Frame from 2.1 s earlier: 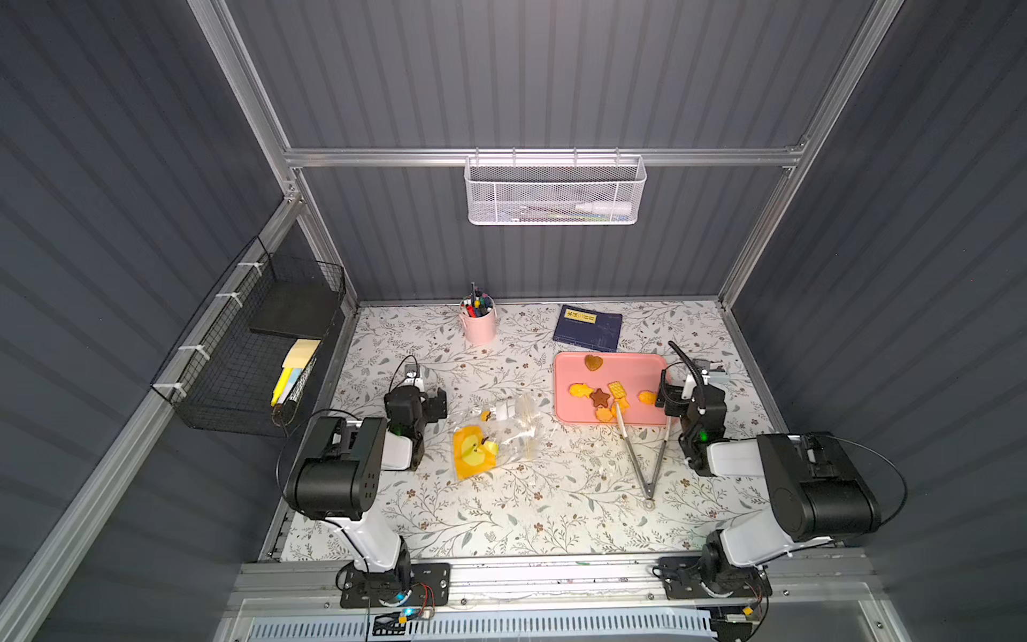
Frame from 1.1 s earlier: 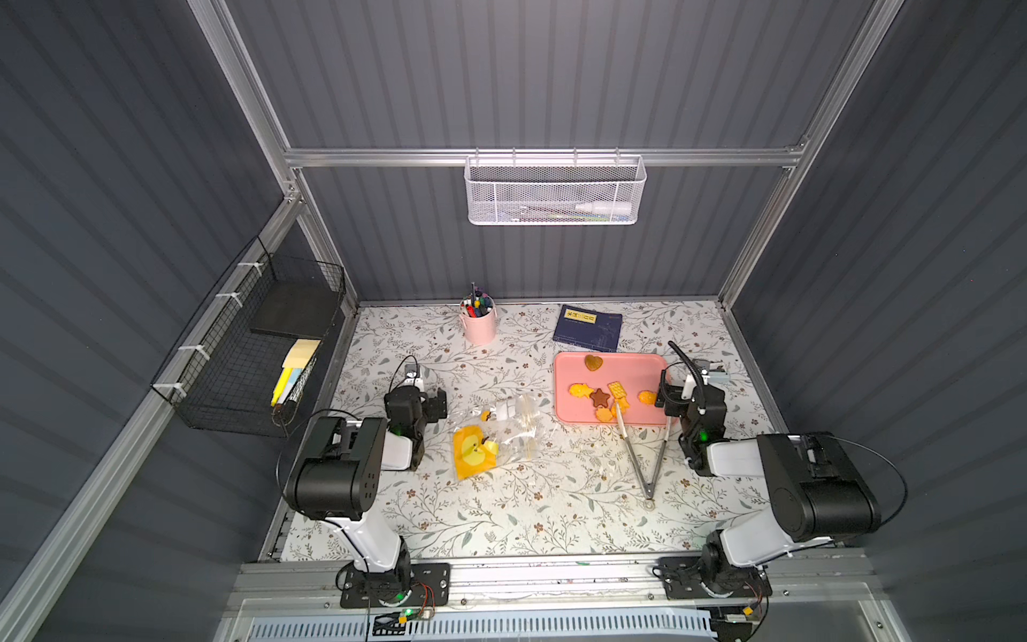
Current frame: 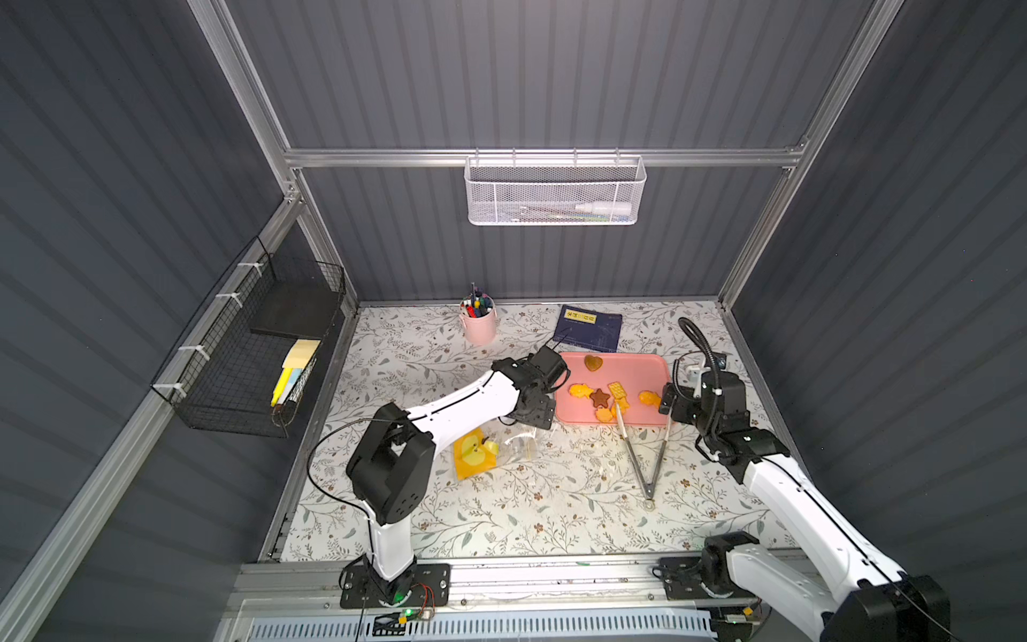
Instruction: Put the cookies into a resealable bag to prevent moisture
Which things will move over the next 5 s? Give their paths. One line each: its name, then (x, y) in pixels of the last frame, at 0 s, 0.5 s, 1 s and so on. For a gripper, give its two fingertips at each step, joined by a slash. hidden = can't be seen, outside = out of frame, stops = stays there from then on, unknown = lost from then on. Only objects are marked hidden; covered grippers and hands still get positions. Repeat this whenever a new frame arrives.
clear resealable bag with yellow print: (494, 437) (487, 441) (492, 440) (503, 436) (506, 427) (508, 424) (510, 420) (509, 418) stops
left gripper: (517, 419)/(541, 429) (511, 425)/(528, 430) (515, 423)/(524, 426) (522, 418)/(528, 419) (525, 412)/(531, 414) (526, 416)/(533, 418) (522, 414)/(529, 416) (519, 410)/(525, 412) stops
right gripper: (661, 408)/(674, 400) (650, 415)/(658, 399) (605, 424)/(614, 417) (553, 430)/(565, 440) (546, 423)/(550, 428) (547, 419)/(550, 424) (550, 420)/(553, 425) (547, 413)/(561, 424) (612, 447)/(642, 453) (633, 460)/(658, 462) (639, 455)/(655, 454)

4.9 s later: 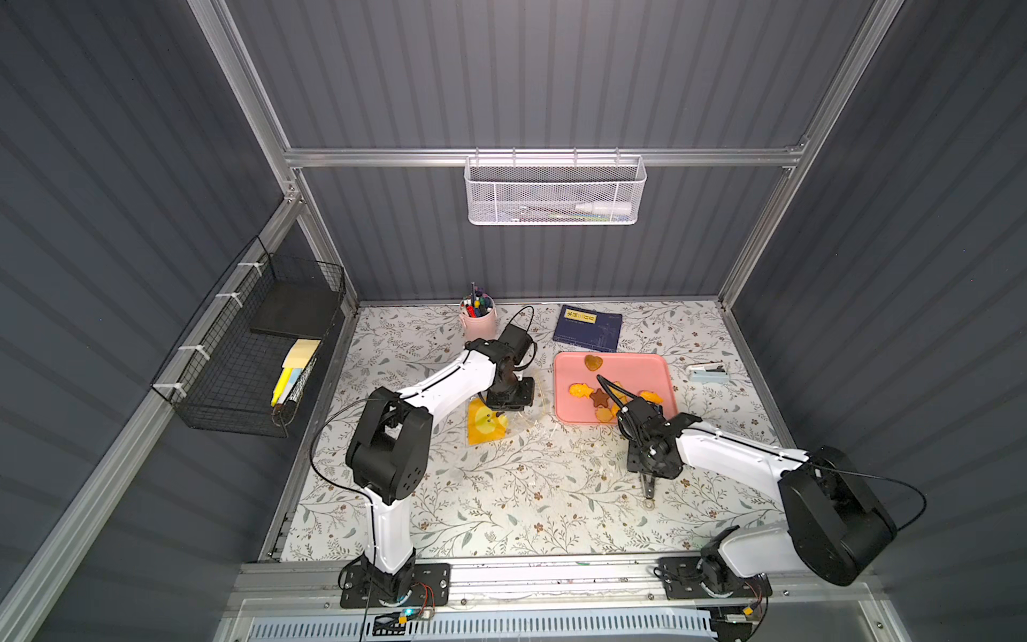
metal tongs with white tips: (644, 453) (645, 409) (661, 403) (661, 403) (665, 404) (666, 402) (663, 400) stops
right gripper: (637, 464)/(655, 464) (645, 417)/(656, 412) (660, 409)/(671, 404) (660, 408)/(671, 403) (663, 409)/(673, 403) (665, 408)/(675, 402) (663, 407)/(673, 400) stops

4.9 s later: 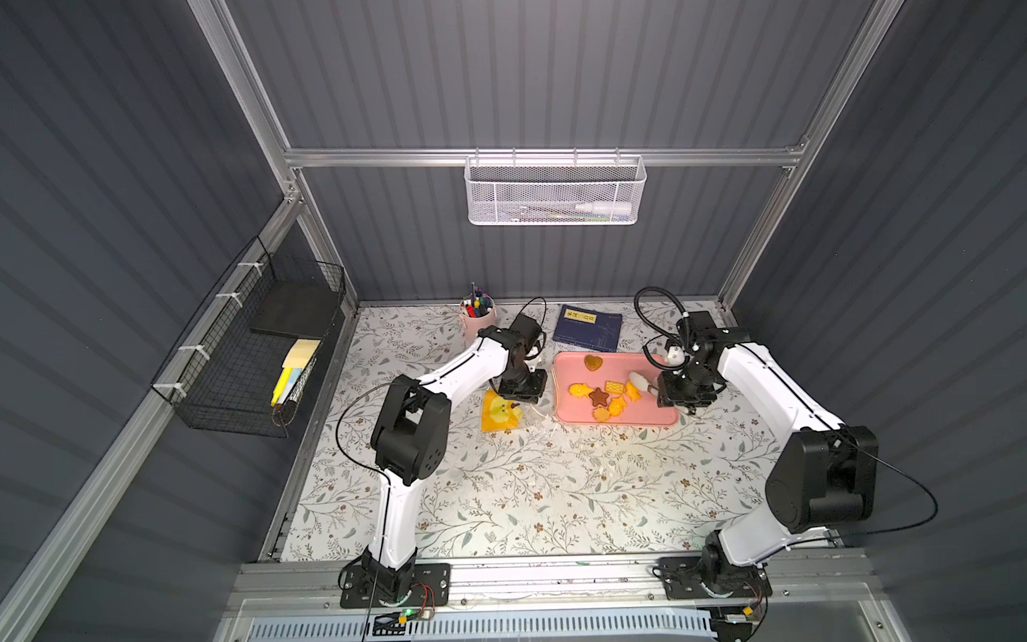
metal tongs with white tips: (663, 393) (653, 396) (653, 396) (639, 391) (601, 394) (591, 406) (625, 406) (637, 409) (641, 413) (642, 407) (618, 393)
orange fish-shaped cookie: (632, 392) (631, 390) (631, 390) (617, 384) (571, 386) (549, 402) (540, 406) stops
small orange cookie: (616, 408) (616, 408) (616, 408) (616, 408) (616, 408) hidden (616, 408) (617, 407) (617, 405) (617, 394) (588, 379)
right gripper: (663, 400)/(672, 393) (652, 403)/(663, 396) (652, 403)/(663, 396) (640, 398)/(650, 392) (601, 402)/(611, 395) (588, 412)/(597, 404) (626, 415)/(636, 407) (637, 418)/(648, 410) (639, 420)/(650, 414) (639, 413)/(651, 407) (617, 400)/(627, 392)

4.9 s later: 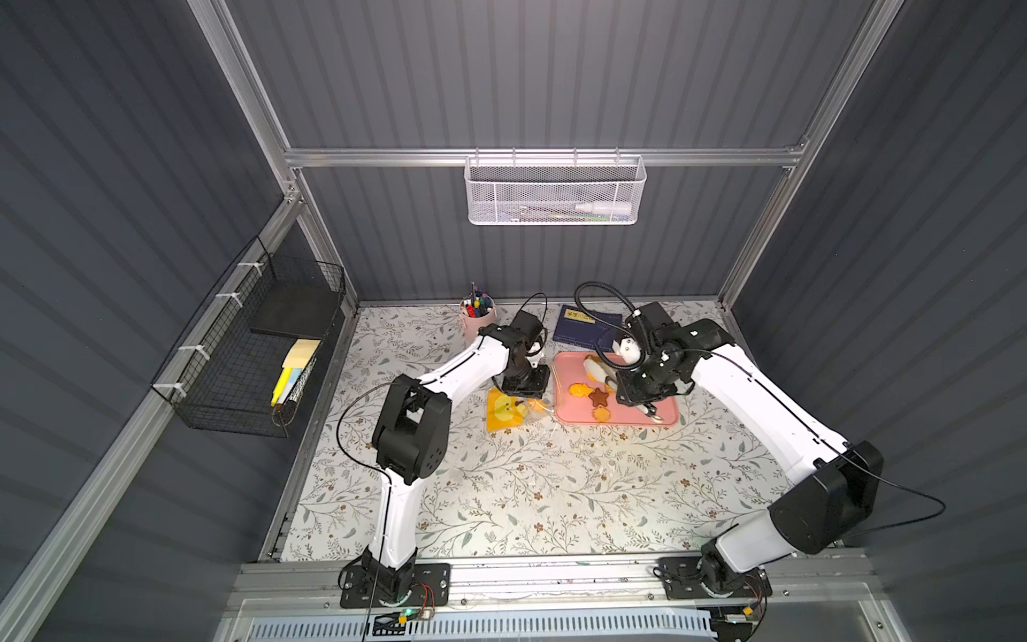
metal tongs with white tips: (623, 392) (599, 397) (605, 384) (639, 396) (642, 395) (639, 398) (640, 392) (608, 396) (588, 397) (607, 402) (627, 414)
small orange cookie: (594, 376) (565, 391) (549, 400) stops
rectangular yellow cookie: (615, 387) hidden hidden (615, 387) (615, 387) (615, 387) (618, 380) (580, 384) (558, 388) (553, 392) (550, 393)
right gripper: (623, 400)/(632, 392) (596, 403)/(606, 395) (605, 393)/(616, 384) (634, 403)/(647, 396) (639, 401)/(652, 395) (636, 404)/(647, 398) (639, 398)/(650, 392) (606, 401)/(616, 394) (587, 402)/(597, 394) (607, 410)/(618, 401) (625, 423)/(637, 414)

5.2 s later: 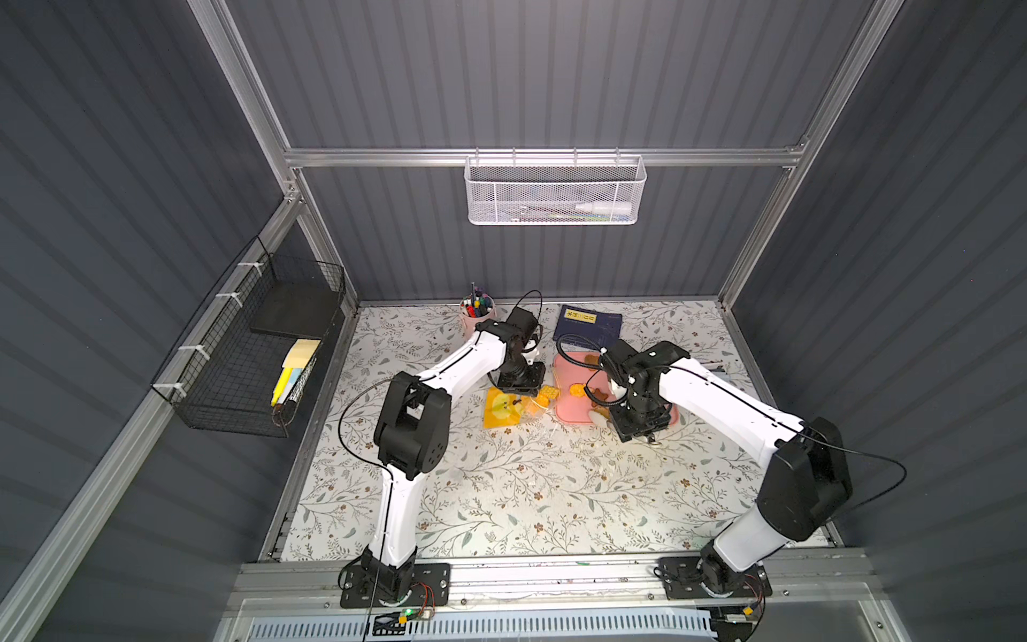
metal tongs with white tips: (627, 419) (626, 416) (624, 403) (623, 399) (623, 395) (618, 406) (611, 399) (592, 399) (590, 394) (607, 401) (600, 407)
round orange cookie: (602, 412) (602, 409) (591, 394) (569, 397) (547, 400) stops
brown star-shaped cookie: (599, 398) (599, 398) (599, 398) (599, 398) (599, 398) (594, 392) (584, 382) (563, 385) (548, 396) stops
right gripper: (624, 427)/(637, 419) (623, 422)/(634, 416) (624, 413)/(635, 406) (623, 410)/(635, 401) (623, 406)/(634, 396) (616, 413)/(627, 405) (610, 407)/(620, 399) (592, 406)/(601, 398) (590, 402)/(601, 393) (606, 409)/(617, 399) (598, 414)/(610, 407)

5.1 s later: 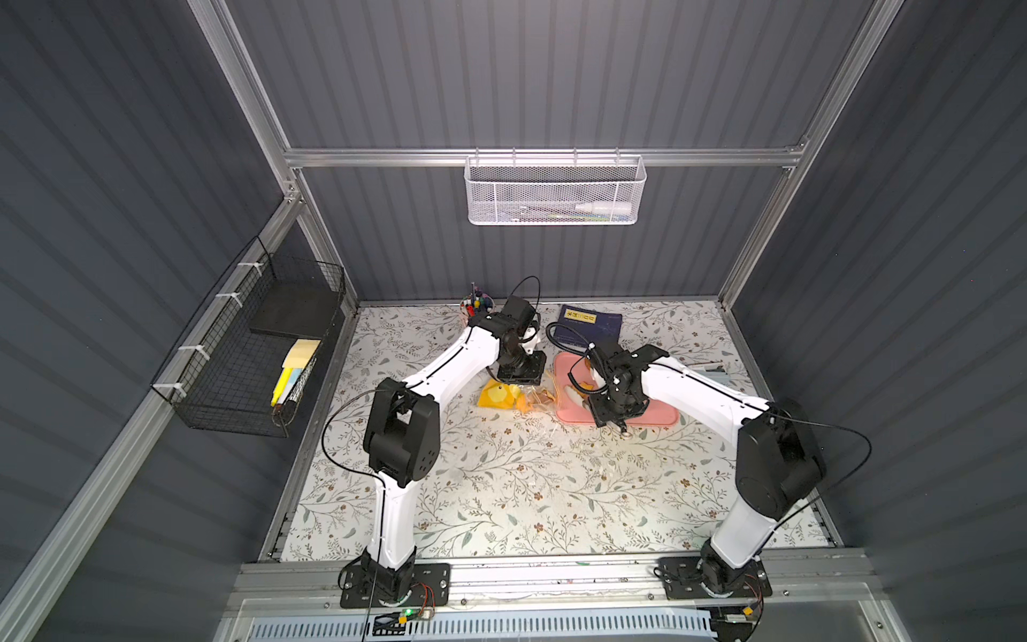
metal tongs with white tips: (599, 408) (605, 403) (586, 408) (563, 409) (560, 406) (589, 398) (615, 384) (608, 374) (607, 379) (607, 379) (576, 407)
yellow fish-shaped cookie: (576, 392) (581, 387) (557, 388) (536, 398) (531, 392) stops
brown heart-shaped cookie: hidden (594, 363) hidden hidden hidden (594, 363) (594, 363) (592, 360) (591, 363) (583, 356) (545, 391)
right gripper: (597, 414)/(608, 408) (603, 409)/(615, 403) (591, 416)/(600, 408) (566, 417)/(575, 409) (563, 414)/(573, 404) (590, 404)/(600, 393) (613, 390)/(624, 382) (603, 379)/(616, 372) (603, 384)/(615, 377) (605, 384)/(615, 377) (581, 414)/(589, 406)

